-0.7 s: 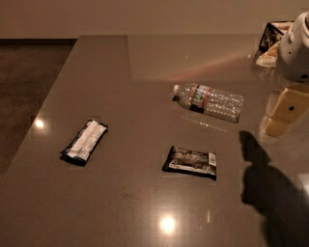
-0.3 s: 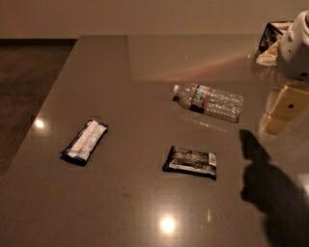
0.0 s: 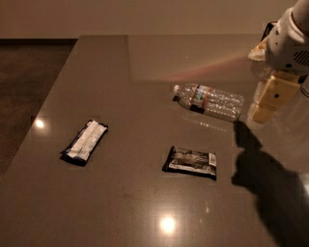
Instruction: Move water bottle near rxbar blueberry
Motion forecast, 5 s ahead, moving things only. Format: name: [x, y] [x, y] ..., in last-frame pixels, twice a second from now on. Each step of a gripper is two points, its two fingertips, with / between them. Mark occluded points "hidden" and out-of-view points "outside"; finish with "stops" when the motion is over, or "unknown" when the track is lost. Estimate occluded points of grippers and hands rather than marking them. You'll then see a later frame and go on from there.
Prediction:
clear plastic water bottle: [209, 102] [209, 102] [209, 102] [209, 102] [209, 102] [209, 100] [200, 96] [188, 90] [175, 84] [150, 87] [130, 94]
robot gripper: [254, 127]/[250, 56] [236, 110]/[238, 53] [227, 107]/[232, 57] [222, 110]/[229, 64] [219, 117]/[225, 80] [218, 115]/[223, 91] [210, 110]/[214, 91] [198, 104]/[202, 85] [186, 98]/[190, 80] [162, 101]/[166, 82] [142, 108]/[145, 89]

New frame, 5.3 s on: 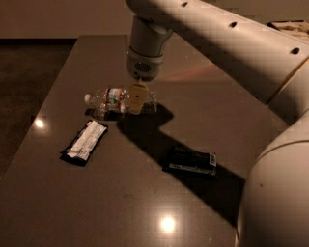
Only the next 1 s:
clear plastic water bottle: [122, 101] [116, 106] [114, 107]
robot gripper: [134, 114]/[137, 96] [128, 119]/[131, 100] [126, 121]/[129, 101]

